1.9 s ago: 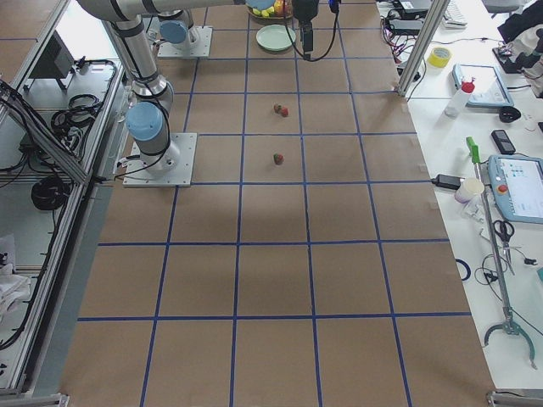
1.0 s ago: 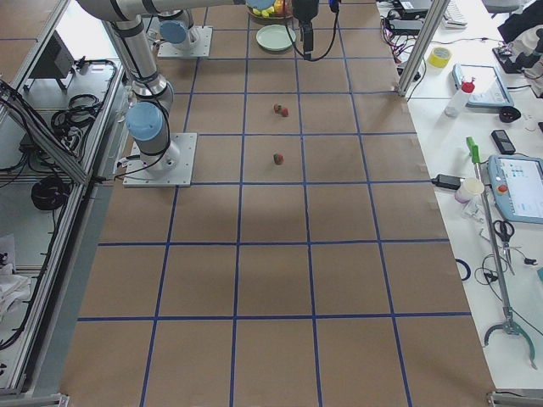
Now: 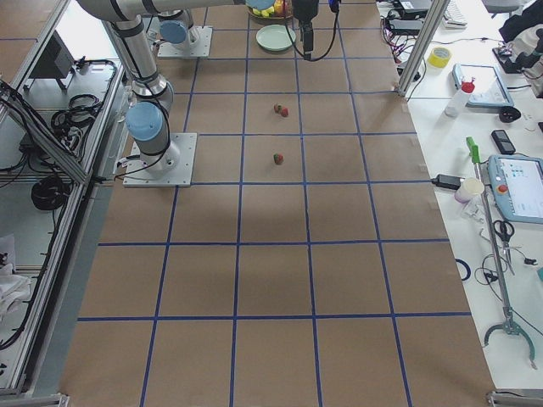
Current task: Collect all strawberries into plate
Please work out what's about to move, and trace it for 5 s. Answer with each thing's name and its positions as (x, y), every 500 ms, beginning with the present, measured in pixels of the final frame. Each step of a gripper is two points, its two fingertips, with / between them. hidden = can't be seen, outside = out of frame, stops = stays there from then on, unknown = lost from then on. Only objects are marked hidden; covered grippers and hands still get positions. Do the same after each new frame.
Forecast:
dark red strawberry: (277, 109) (277, 109) (277, 109) (277, 109) (277, 109) (278, 108) (279, 104) (277, 92) (273, 77) hidden hidden
robot's right gripper: (304, 42)/(308, 59) (303, 42)/(307, 59) (301, 58)/(304, 74) (287, 85)/(286, 99) (281, 94)/(276, 108) (281, 100)/(274, 113) (281, 102)/(279, 107) (282, 75)/(280, 80) (274, 70)/(272, 75) (279, 66)/(274, 78) (287, 85)/(283, 99)

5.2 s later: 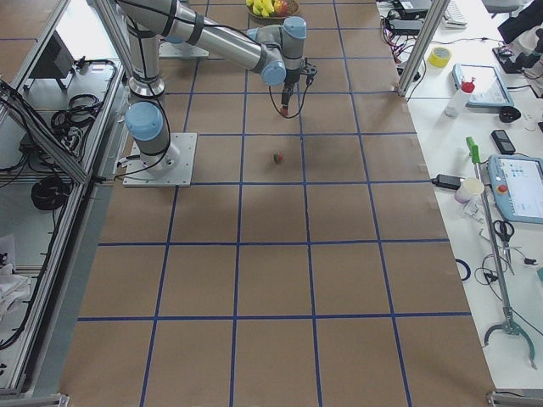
red strawberry: (284, 112) (284, 112) (284, 111) (283, 104) (281, 96) (276, 90) (270, 85) hidden hidden hidden hidden
robot's right gripper: (290, 96)/(285, 110) (296, 104)/(286, 117) (292, 106)/(281, 118) (287, 109)/(281, 115) (284, 98)/(281, 102) (273, 81)/(272, 87) (271, 81)/(271, 88) (282, 81)/(283, 96) (293, 119)/(297, 135) (280, 144)/(285, 161) (279, 150)/(284, 167)

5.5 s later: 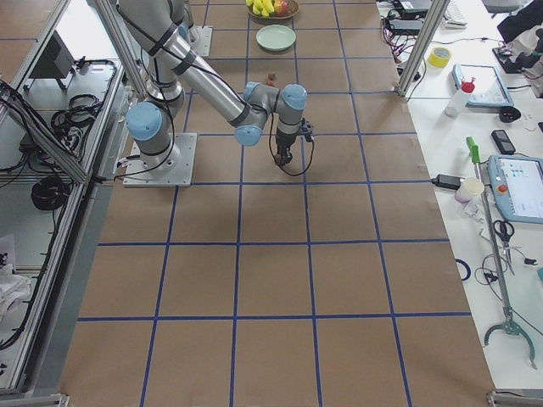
red strawberry with green top: (278, 159) (284, 144) (285, 123) (283, 100) (282, 80) stops
robot's left gripper: outside outside outside outside outside outside outside outside outside outside/(280, 4) (281, 9)/(285, 21)
robot's right gripper: (279, 155)/(282, 164) (283, 146)/(284, 152) (289, 94)/(289, 100) (285, 77)/(284, 81) (282, 77)/(281, 81) (283, 71)/(282, 79) (291, 62)/(291, 76) (305, 64)/(309, 81) (292, 46)/(298, 64) (300, 43)/(302, 59) (304, 41)/(307, 57)

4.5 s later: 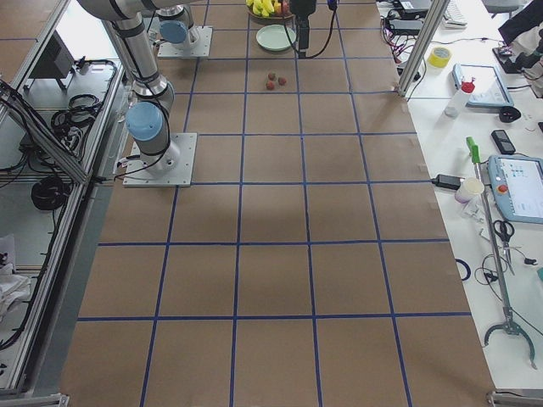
red strawberry with green top: (282, 81) (282, 81) (282, 81) (282, 81) (282, 81) (286, 74) (293, 64) (299, 54) (293, 41) (285, 27) (282, 30)
robot's left gripper: outside/(280, 4) (281, 11)/(285, 22) (283, 36)/(288, 47) (284, 55)/(288, 66) (282, 68)/(286, 79) (281, 77)/(283, 86) (283, 80)/(284, 84) (298, 55)/(299, 60) (298, 29)/(298, 33) (284, 26)/(284, 30) (279, 30)/(279, 34)

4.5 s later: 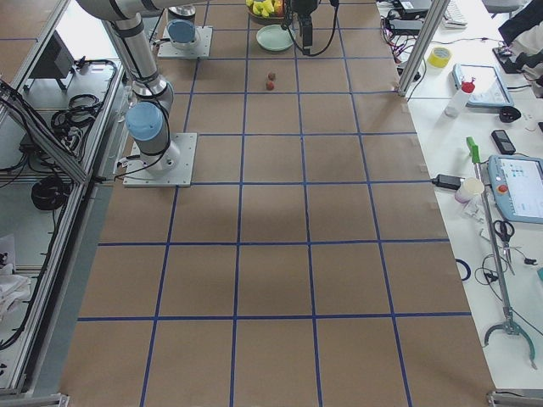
dark red strawberry: (271, 76) (271, 76) (271, 76) (271, 76) (271, 76) (271, 76) (271, 76) (274, 75) (277, 68) (279, 52) (282, 35)
robot's left gripper: (283, 26)/(283, 30) (279, 30)/(279, 34) (284, 23)/(285, 32) (289, 28)/(292, 40) (282, 48)/(285, 59) (275, 62)/(278, 72) (271, 68)/(274, 78) (270, 73)/(272, 80) (277, 69)/(278, 73) (289, 38)/(289, 42) (281, 32)/(282, 36)

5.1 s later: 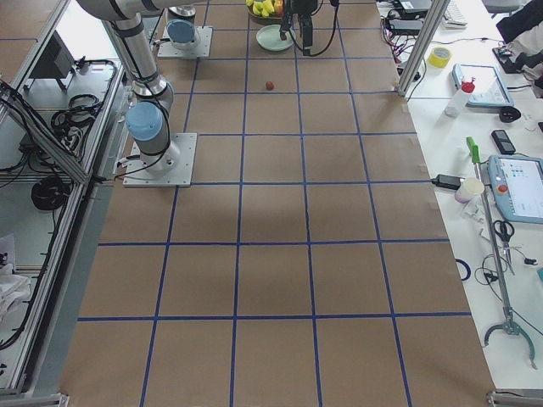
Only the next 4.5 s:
red strawberry: (270, 85) (270, 85) (270, 85) (270, 85) (270, 85) (270, 85) (270, 85) (276, 76) (287, 54) (289, 34)
robot's left gripper: (280, 32)/(281, 36) (273, 33)/(274, 37) (278, 25)/(279, 35) (287, 33)/(289, 43) (281, 58)/(284, 69) (272, 75)/(275, 85) (268, 81)/(270, 89) (271, 83)/(272, 87) (287, 52)/(288, 56) (285, 32)/(286, 36)

